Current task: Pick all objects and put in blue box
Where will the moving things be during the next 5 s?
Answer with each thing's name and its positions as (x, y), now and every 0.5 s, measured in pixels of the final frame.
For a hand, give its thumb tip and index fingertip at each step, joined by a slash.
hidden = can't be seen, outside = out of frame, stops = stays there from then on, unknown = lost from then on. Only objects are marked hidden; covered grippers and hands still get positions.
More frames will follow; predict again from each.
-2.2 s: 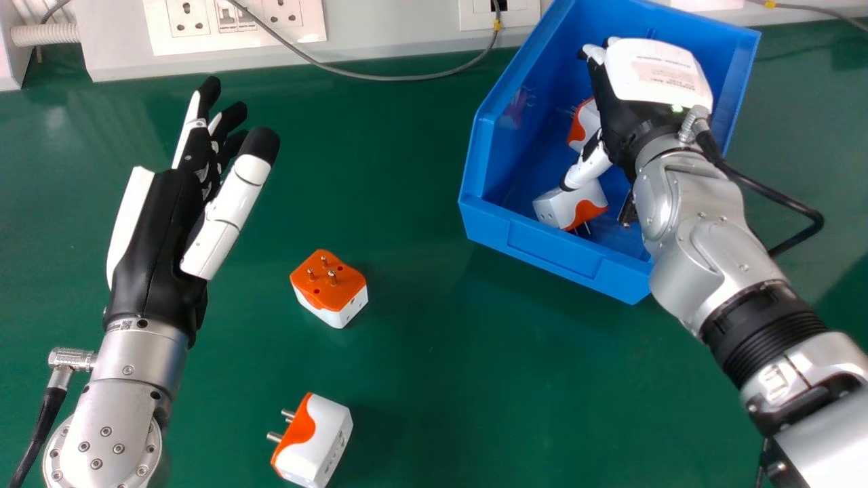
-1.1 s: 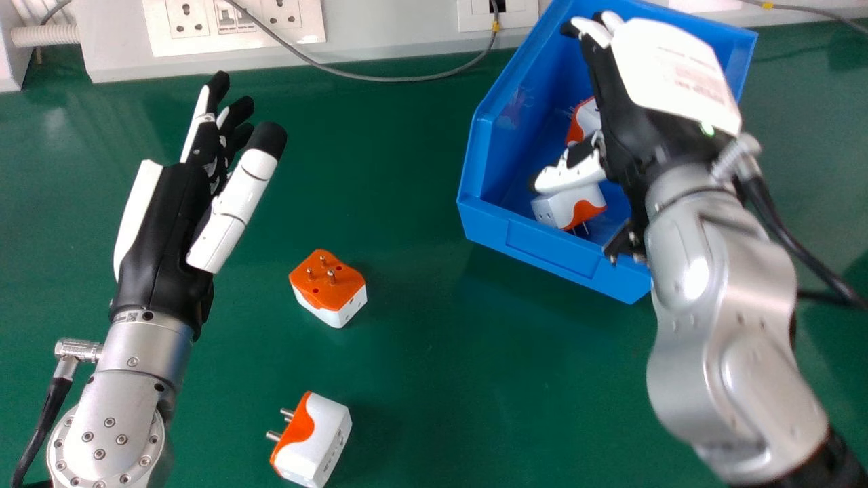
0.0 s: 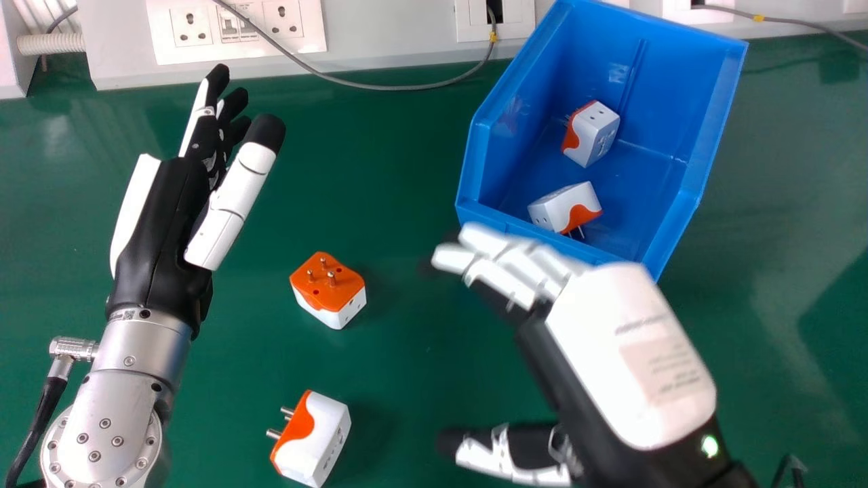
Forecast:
left robot hand: (270, 123)/(220, 72) (247, 117)/(212, 70) (229, 110)/(202, 70) (221, 111)/(194, 73) (213, 112)/(186, 75) (211, 112)/(183, 75) (212, 110)/(183, 74) (213, 107)/(185, 70) (217, 104)/(187, 66) stops
right robot hand: (445, 443)/(426, 267) (430, 481)/(378, 327) (377, 487)/(308, 338) (358, 484)/(268, 362) (340, 480)/(228, 386) (338, 483)/(216, 417) (348, 487)/(226, 444) (360, 487)/(246, 440) (367, 486)/(260, 446) (371, 486)/(268, 447) (368, 482)/(265, 439)

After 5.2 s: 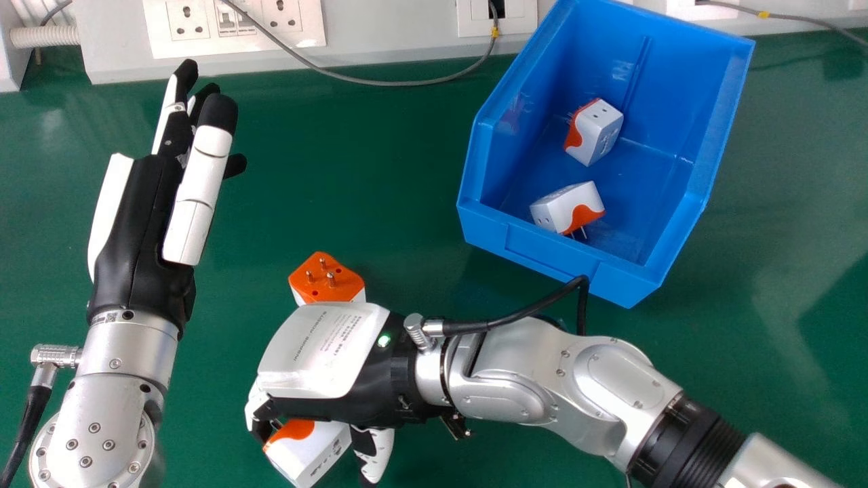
white and orange plug adapter: (309, 442) (309, 442) (308, 442) (312, 444) (323, 443) (333, 439) (325, 442) (319, 436) (335, 409) (350, 384) (397, 400)
left robot hand: (221, 103)/(189, 66) (227, 102)/(194, 64) (235, 98)/(202, 62) (240, 93)/(206, 60) (240, 87)/(208, 56) (238, 82)/(205, 52) (237, 80)/(202, 51) (235, 81)/(201, 52) (233, 86)/(201, 58) stops
right robot hand: (366, 480)/(264, 436) (360, 477)/(264, 435) (361, 477)/(267, 430) (364, 480)/(276, 428) (359, 479)/(288, 430) (361, 479)/(301, 426) (353, 479)/(291, 429) (348, 471)/(285, 423) (360, 448)/(301, 391) (371, 428)/(318, 362) (381, 406)/(330, 332)

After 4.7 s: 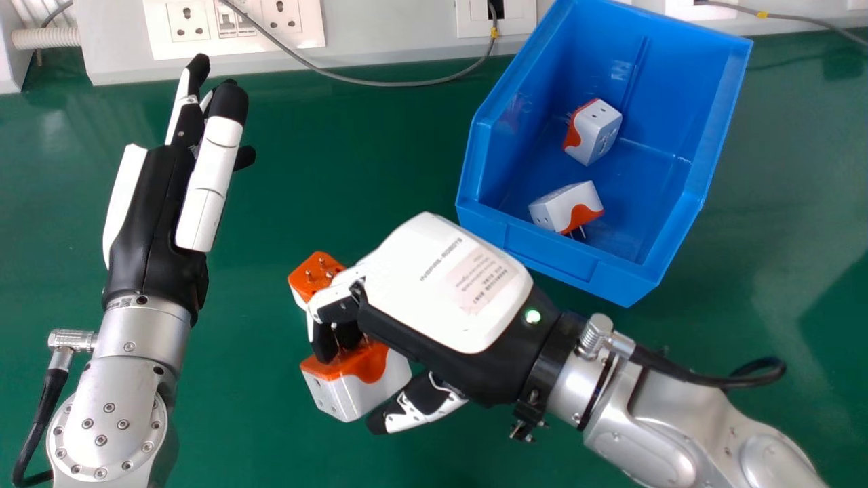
white and orange plug adapter: (355, 377) (425, 415) stops
right robot hand: (376, 424)/(325, 354) (385, 393)/(332, 317) (388, 403)/(332, 325) (397, 423)/(340, 348) (425, 450)/(370, 380) (462, 487)/(358, 388) (472, 487)/(347, 369) (468, 487)/(328, 359) (473, 486)/(338, 372) (478, 484)/(349, 385) (462, 461)/(354, 393)

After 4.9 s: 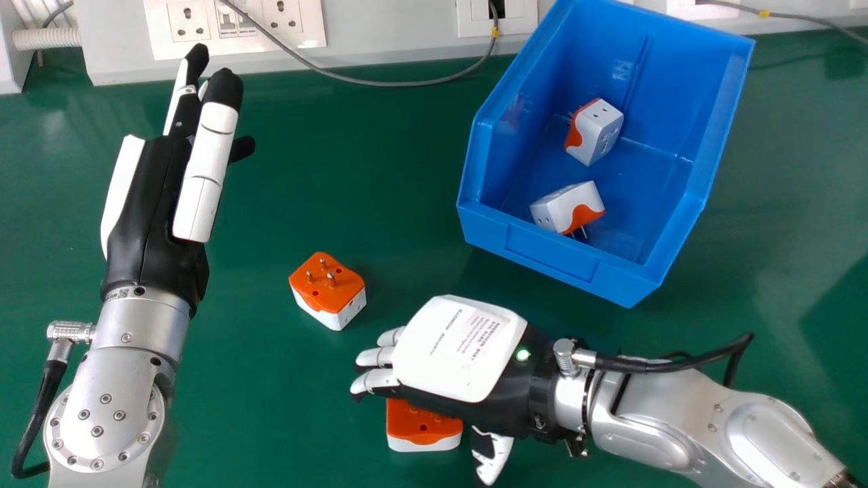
white and orange plug adapter: (425, 415) (425, 415) (425, 415) (424, 414) (427, 413) (435, 412) (440, 409) (440, 407) (441, 405) (444, 405) (448, 404)
left robot hand: (226, 79)/(199, 52) (226, 76)/(199, 49) (227, 73)/(198, 45) (228, 70)/(197, 40) (228, 68)/(196, 38) stops
right robot hand: (481, 483)/(357, 396) (462, 455)/(357, 392) (461, 463)/(358, 394) (458, 467)/(365, 399) (453, 464)/(378, 401) (448, 461)/(384, 398) (448, 459)/(386, 397) (448, 457)/(387, 396) (448, 454)/(389, 394) (451, 453)/(397, 395) (454, 452)/(405, 395)

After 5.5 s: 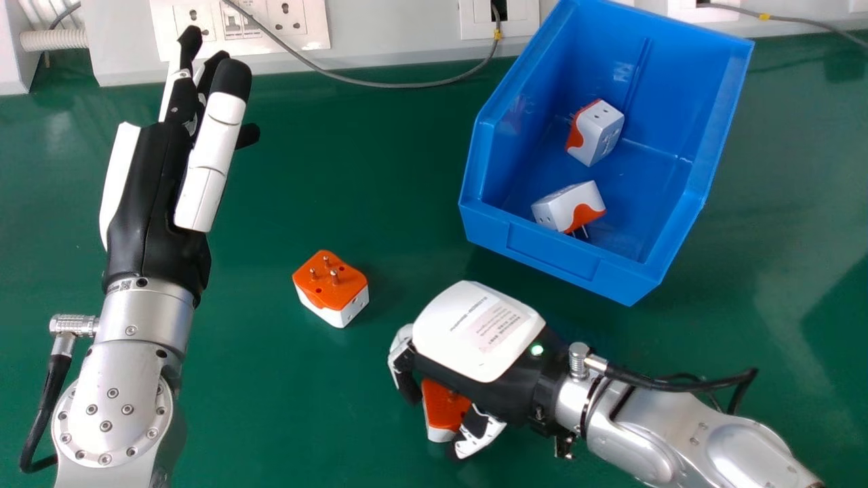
white and orange plug adapter: (452, 404) (456, 404) (461, 405) (465, 405) (467, 401) (456, 403) (457, 404) (460, 404) (465, 403) (468, 415) (466, 387)
right robot hand: (457, 451)/(412, 396) (464, 452)/(411, 370) (471, 453)/(410, 343) (477, 454)/(408, 317) (479, 447)/(416, 329) (472, 447)/(406, 343) (472, 449)/(416, 362) (475, 450)/(434, 369) (477, 451)/(441, 367) (484, 458)/(443, 380) (478, 433)/(441, 348)

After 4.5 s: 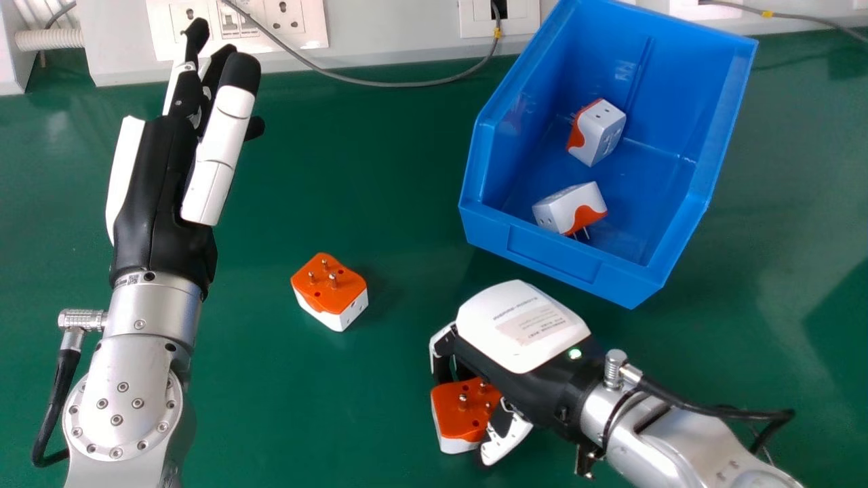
white and orange plug adapter: (468, 415) (466, 387) (464, 359) (491, 306) (541, 199) (546, 186) (550, 173) (555, 160) stops
white and orange plug adapter: (567, 209) (567, 209) (567, 209) hidden hidden hidden hidden (613, 187) stops
left robot hand: (243, 61)/(199, 26) (243, 64)/(199, 28) (244, 66)/(199, 30) (243, 77)/(198, 38) (243, 83)/(202, 45) (242, 83)/(202, 43) (241, 83)/(202, 42) (240, 83)/(202, 41) (237, 88)/(197, 47) (233, 92)/(191, 53) (229, 98)/(187, 60)
right robot hand: (484, 458)/(443, 380) (478, 433)/(441, 348) (472, 408)/(438, 317) (494, 357)/(473, 262) (532, 249)/(525, 153) (547, 218)/(542, 130) (562, 186)/(559, 107) (576, 155)/(576, 84) (556, 182)/(557, 96) (536, 210)/(537, 108) (510, 257)/(508, 130)

